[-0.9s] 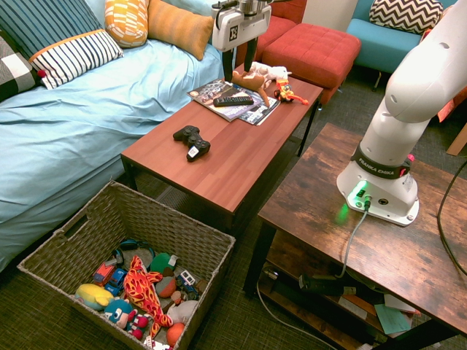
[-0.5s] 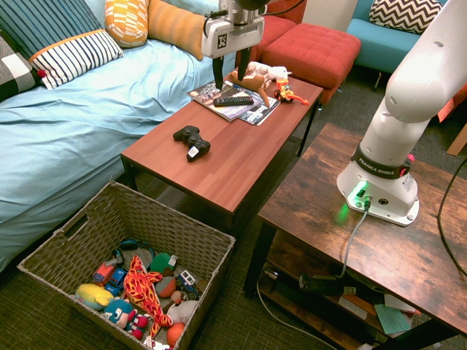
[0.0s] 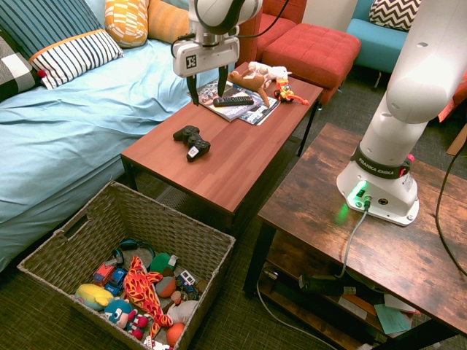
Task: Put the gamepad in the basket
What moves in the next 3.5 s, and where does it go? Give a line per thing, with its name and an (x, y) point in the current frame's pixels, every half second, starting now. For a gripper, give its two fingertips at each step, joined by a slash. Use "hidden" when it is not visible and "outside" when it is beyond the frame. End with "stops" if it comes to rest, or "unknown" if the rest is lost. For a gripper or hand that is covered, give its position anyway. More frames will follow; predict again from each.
black gamepad: (192, 142) (192, 142) (192, 142) (192, 142) (190, 143) (186, 139) (164, 136) (143, 173)
robot gripper: (196, 105)/(220, 96) (187, 128)/(209, 119) (184, 139)/(206, 130) (181, 146)/(204, 137) (180, 147)/(198, 139) (177, 143)/(194, 137) (155, 140)/(173, 133) (132, 179)/(150, 168)

